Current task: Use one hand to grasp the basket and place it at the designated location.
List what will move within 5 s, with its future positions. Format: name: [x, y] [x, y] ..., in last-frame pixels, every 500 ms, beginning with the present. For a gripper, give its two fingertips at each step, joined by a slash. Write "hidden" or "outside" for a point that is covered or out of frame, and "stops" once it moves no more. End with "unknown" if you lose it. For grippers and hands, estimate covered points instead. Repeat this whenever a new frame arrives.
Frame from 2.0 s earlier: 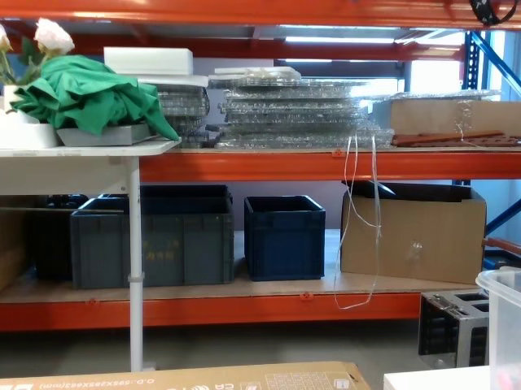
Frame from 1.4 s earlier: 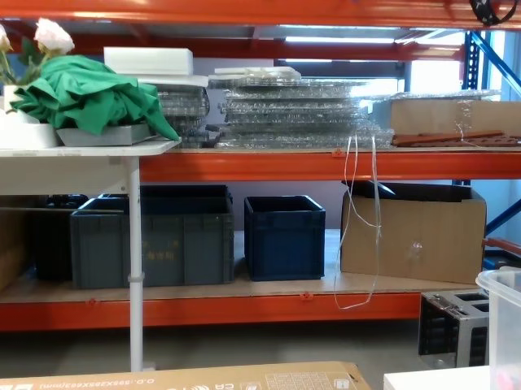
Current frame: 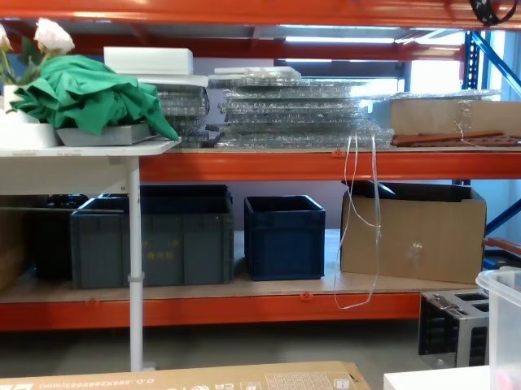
clear plastic basket with red-brown handle: [506, 327] [506, 327] [506, 327] [506, 324] [504, 319] [503, 314] [497, 293] [487, 265] [469, 252] [445, 261] [418, 274]
robot's right gripper: outside outside outside outside outside outside outside outside outside [497, 179]/[480, 168] [457, 190]/[438, 179]

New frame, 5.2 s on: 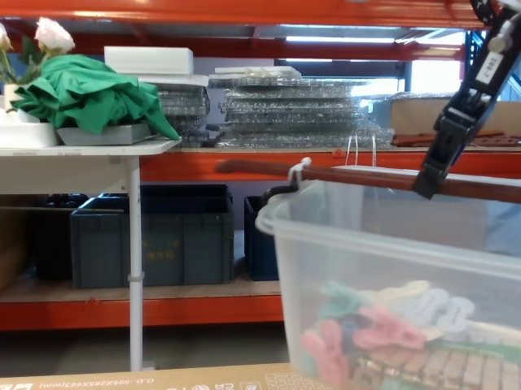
clear plastic basket with red-brown handle: [407, 280] [381, 288] [355, 298] [327, 322] [313, 342] [305, 354] [297, 364] [285, 371] [285, 377] stops
robot's right gripper: [443, 197]/[423, 186] [400, 213]/[379, 203] [367, 228]/[344, 218] [343, 247]/[318, 238] [334, 301]/[308, 293] [322, 338]/[296, 330] [314, 376]/[287, 367] outside outside outside outside

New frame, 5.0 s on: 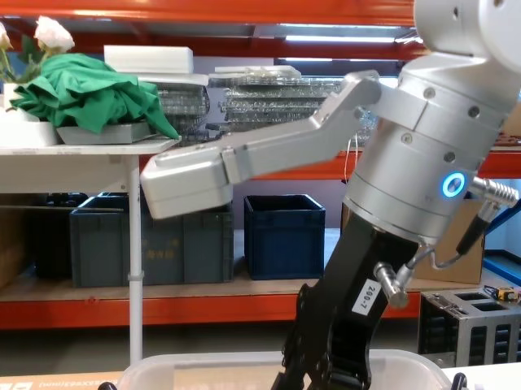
robot's right gripper: outside outside [344, 382]/[244, 344] [349, 324]/[254, 277] [353, 294]/[262, 240] [353, 295]/[262, 241] [352, 307]/[260, 256] [349, 358]/[252, 317] outside/[256, 361] outside outside

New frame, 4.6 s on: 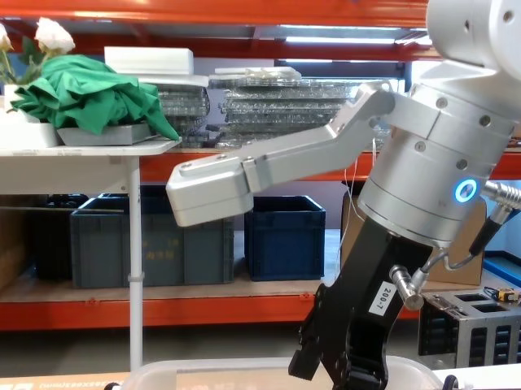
clear plastic basket with red-brown handle: [285, 380] [285, 380] [285, 380] [285, 378] [292, 362] [323, 336] [363, 314] [403, 289] [437, 276] [466, 274] [481, 286]
robot's right gripper: outside outside outside outside [310, 361]/[286, 352] [331, 293]/[310, 282] [376, 251]/[358, 239] [423, 207]/[407, 196] [477, 186]/[462, 175] outside outside

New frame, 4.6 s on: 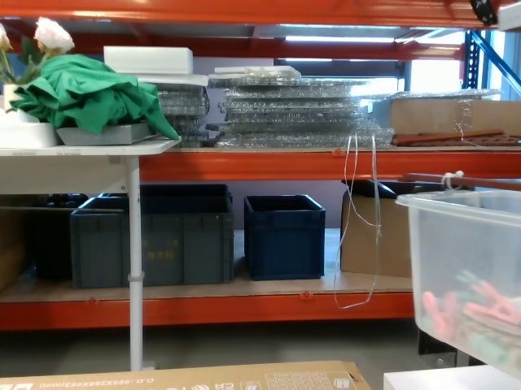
clear plastic basket with red-brown handle: [472, 274] [483, 289] [494, 303] [504, 317] [505, 325] stops

